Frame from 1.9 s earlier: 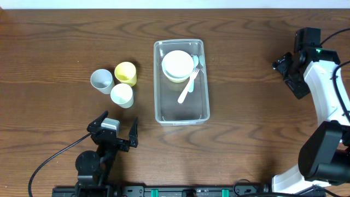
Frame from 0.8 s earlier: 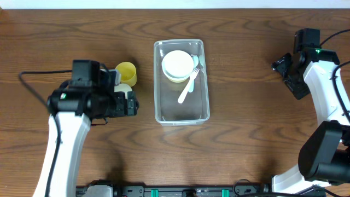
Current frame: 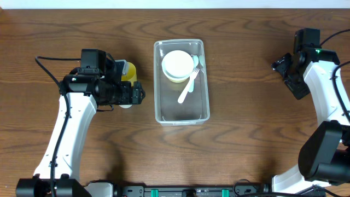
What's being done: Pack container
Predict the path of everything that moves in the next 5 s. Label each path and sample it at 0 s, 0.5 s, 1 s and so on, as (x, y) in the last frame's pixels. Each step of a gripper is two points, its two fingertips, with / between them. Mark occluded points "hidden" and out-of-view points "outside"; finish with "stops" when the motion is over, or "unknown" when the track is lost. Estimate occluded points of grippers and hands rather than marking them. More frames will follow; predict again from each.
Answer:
white cup: (122, 96) (122, 96) (122, 96) (122, 96) (123, 99) (122, 101) (121, 103) hidden hidden hidden hidden
robot's left gripper: (120, 94)/(144, 94) (116, 93)/(141, 94) (122, 92)/(147, 95) (126, 98)/(145, 99) (128, 102)/(140, 103) (133, 104)/(133, 104) (132, 105)/(132, 105) (158, 97)/(158, 97) (174, 82)/(174, 83) (177, 93)/(178, 94) (181, 101)/(181, 101)

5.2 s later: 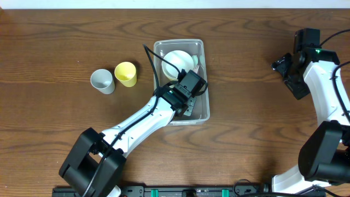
robot's left gripper: (177, 99)/(184, 101) (175, 97)/(185, 101) (162, 67)/(181, 71) (115, 59)/(133, 57) (126, 67)/(142, 68) (128, 73)/(144, 74) (133, 77)/(141, 77) (136, 78)/(137, 78) (129, 66)/(130, 66) (161, 99)/(162, 99) (175, 109)/(176, 109)

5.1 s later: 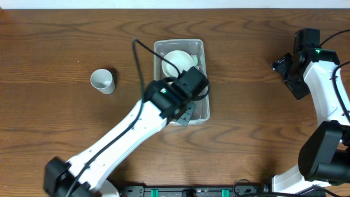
robot's left gripper: (177, 109)/(178, 110) (179, 112)/(179, 112) (182, 110)/(182, 111) (181, 112)/(181, 113) (180, 114)/(181, 114) (177, 113)/(184, 116) (173, 115)/(181, 119) (113, 57)/(131, 54) (99, 64)/(117, 59) (107, 77)/(121, 74) (115, 80)/(115, 80)

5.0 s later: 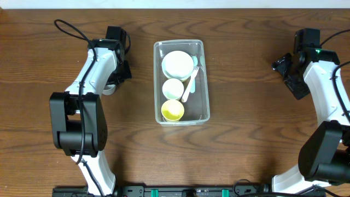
grey cup: (104, 83) (114, 76) hidden hidden (192, 107) (193, 108) stops
robot's left gripper: (115, 80)/(115, 80) (117, 78)/(117, 78) (179, 79)/(179, 79) (202, 102)/(202, 103) (201, 108)/(201, 109) (197, 111)/(202, 114) (194, 105)/(209, 114) (181, 80)/(205, 94) (114, 94)/(148, 107) (36, 146)/(82, 153) (43, 131)/(83, 126)

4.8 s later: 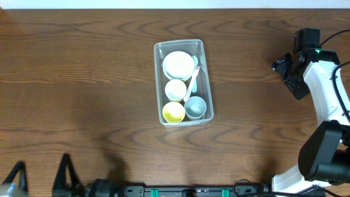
robot's left gripper: (23, 158)/(67, 152) (85, 95)/(121, 101) (103, 103)/(133, 111) (111, 109)/(138, 116) stops
robot's right gripper: (280, 70)/(297, 92) (280, 70)/(297, 92) (280, 70)/(297, 92) (280, 70)/(297, 92) (280, 70)/(297, 92) (280, 70)/(297, 92) (259, 54)/(283, 74) (293, 78)/(320, 94) (266, 105)/(297, 107) (252, 112)/(281, 110) (252, 112)/(281, 110)

